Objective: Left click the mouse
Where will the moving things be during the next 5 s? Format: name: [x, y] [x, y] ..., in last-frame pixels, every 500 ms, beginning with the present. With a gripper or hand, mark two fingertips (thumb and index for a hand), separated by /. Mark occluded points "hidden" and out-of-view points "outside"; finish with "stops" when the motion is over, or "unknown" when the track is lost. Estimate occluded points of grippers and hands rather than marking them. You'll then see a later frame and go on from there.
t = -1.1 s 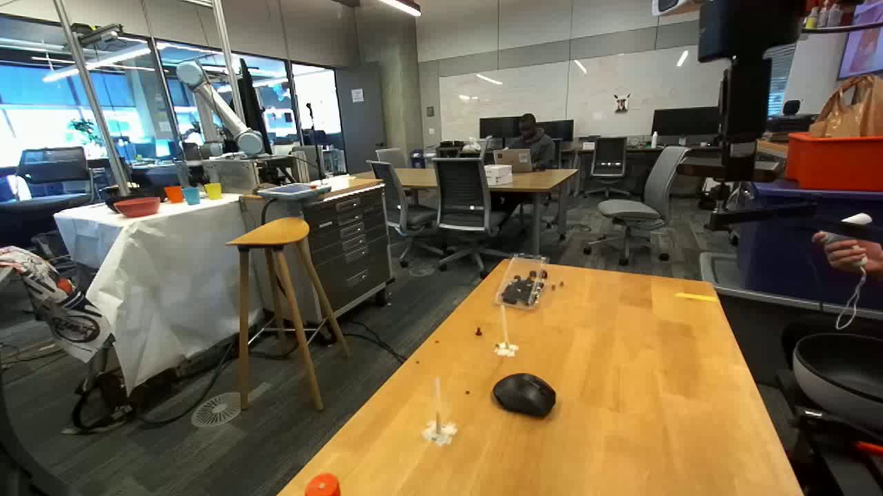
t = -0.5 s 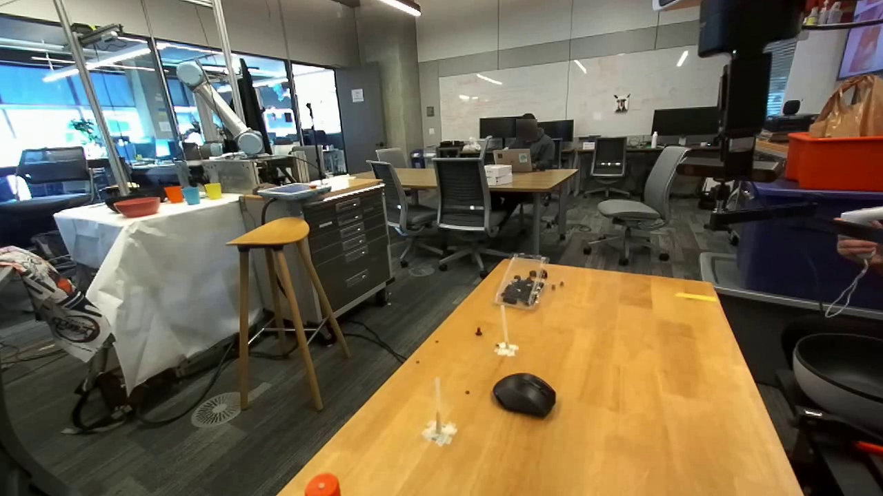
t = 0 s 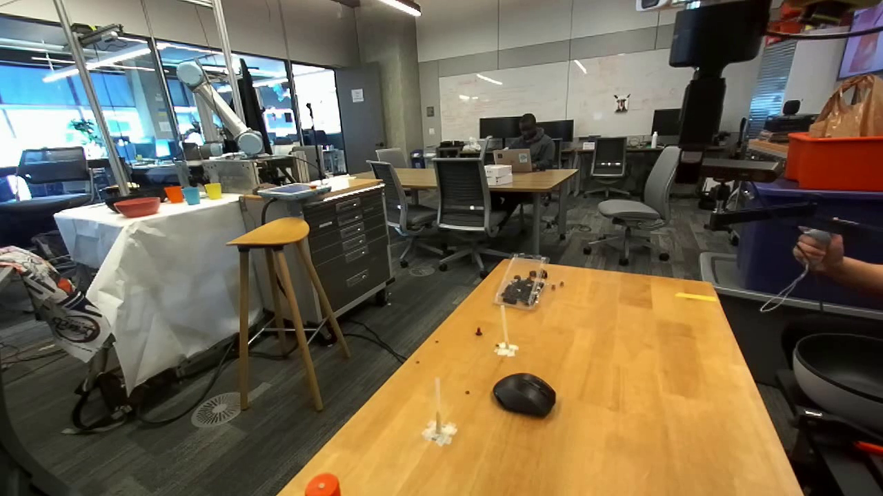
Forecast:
human hand: [806, 234]/[799, 241] [781, 259]/[773, 262] [772, 288]/[762, 288] [768, 309]/[755, 310] [757, 318]/[744, 319] [751, 326]/[738, 329] [751, 333]/[737, 337] [751, 333]/[736, 336] [756, 318]/[741, 320] [774, 279]/[762, 282] [791, 251]/[777, 257]
gripper: [689, 161]/[685, 182] [618, 202]/[610, 212] [590, 262]/[590, 262] [589, 317]/[589, 317] [582, 348]/[582, 349] [574, 364]/[574, 365] [564, 375]/[564, 375] [553, 389]/[552, 389] [548, 388]/[548, 389] [537, 374]/[537, 375] [548, 342]/[547, 343]

